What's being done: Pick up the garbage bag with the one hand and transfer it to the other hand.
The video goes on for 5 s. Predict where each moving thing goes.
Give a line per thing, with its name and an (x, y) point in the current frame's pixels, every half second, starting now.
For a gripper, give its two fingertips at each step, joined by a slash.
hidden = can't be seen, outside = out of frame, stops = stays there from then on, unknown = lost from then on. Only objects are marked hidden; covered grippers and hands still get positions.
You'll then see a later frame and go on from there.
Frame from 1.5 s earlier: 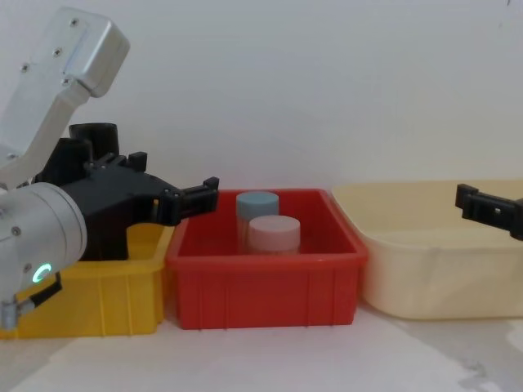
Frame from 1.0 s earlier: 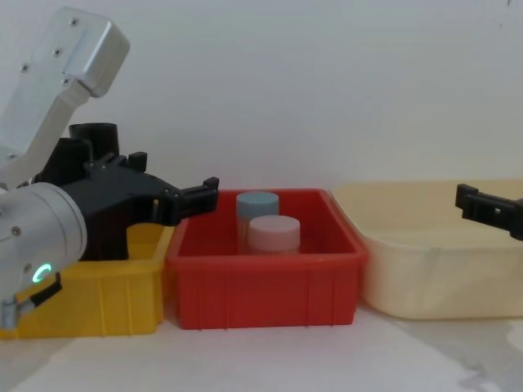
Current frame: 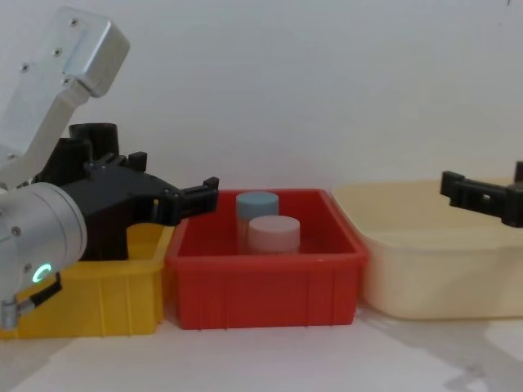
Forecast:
pink-lidded toothpick jar: (275, 261) (275, 261) (275, 261) (275, 260) (277, 260) (278, 259) (280, 249) (284, 207) (352, 185) (420, 164) (399, 201)
right gripper: (445, 188)/(519, 175) (381, 198)/(449, 178) (316, 208)/(379, 181) (264, 217)/(321, 186) (259, 226)/(309, 196) (255, 234)/(298, 206) (252, 231)/(290, 205) (259, 184)/(297, 161) (326, 159)/(367, 135) (392, 133)/(436, 108) (418, 137)/(470, 106)

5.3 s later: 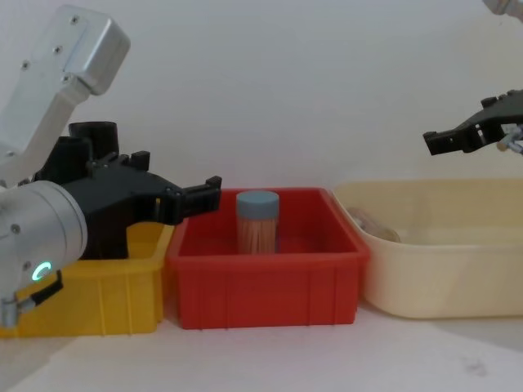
black garbage bag roll: (68, 224) (68, 224) (68, 224) (68, 224) (67, 223) (66, 223) (66, 203) (71, 154) (76, 105) (137, 54) (219, 87)
left gripper: (217, 196)/(145, 163) (223, 207)/(150, 181) (180, 220)/(98, 200) (127, 195)/(61, 177) (93, 177)/(42, 162) (87, 170)/(51, 160) (84, 144)/(56, 137) (84, 88)/(57, 82) (84, 33)/(59, 27) (141, 0)/(119, 0) (223, 8)/(204, 6)

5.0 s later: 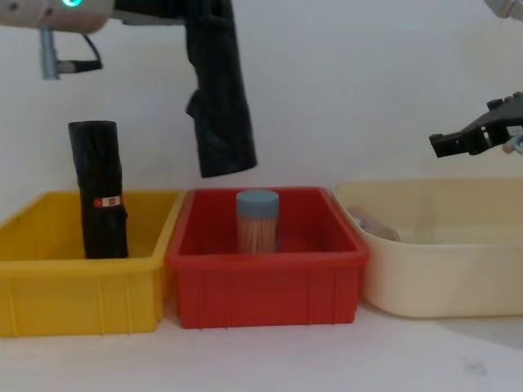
black garbage bag roll: (219, 87) (258, 95) (266, 95) (275, 95) (276, 95) (276, 95) (276, 95) (276, 95) (274, 95) (267, 97) (272, 93)
left gripper: (223, 8)/(204, 6) (266, 18)/(249, 16) (274, 18)/(258, 17) (283, 19)/(267, 17) (284, 19)/(268, 17) (284, 19)/(269, 17) (284, 19)/(269, 17) (284, 19)/(269, 17) (284, 19)/(269, 17) (292, 21)/(260, 20) (303, 23)/(246, 24)
right gripper: (434, 146)/(491, 111) (433, 147)/(489, 112) (398, 153)/(451, 119) (362, 159)/(412, 126) (334, 160)/(383, 133) (308, 161)/(354, 139) (284, 154)/(327, 135) (259, 149)/(300, 131) (239, 144)/(271, 127) (238, 141)/(257, 127) (248, 136)/(261, 122)

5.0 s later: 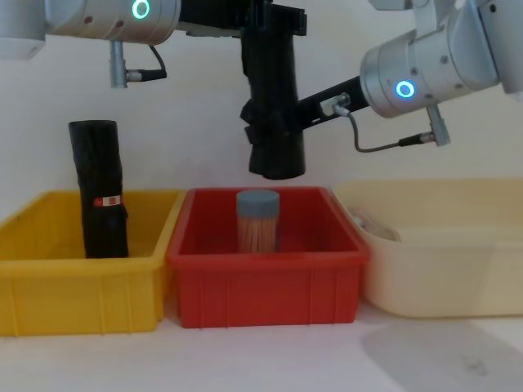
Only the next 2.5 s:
black garbage bag roll: (272, 93) (326, 82) (395, 138) (463, 194) (477, 195) (485, 206)
right gripper: (248, 136)/(261, 122) (304, 122)/(315, 110) (382, 154)/(391, 142) (459, 186)/(466, 174) (476, 198)/(480, 185) (474, 202)/(495, 183)

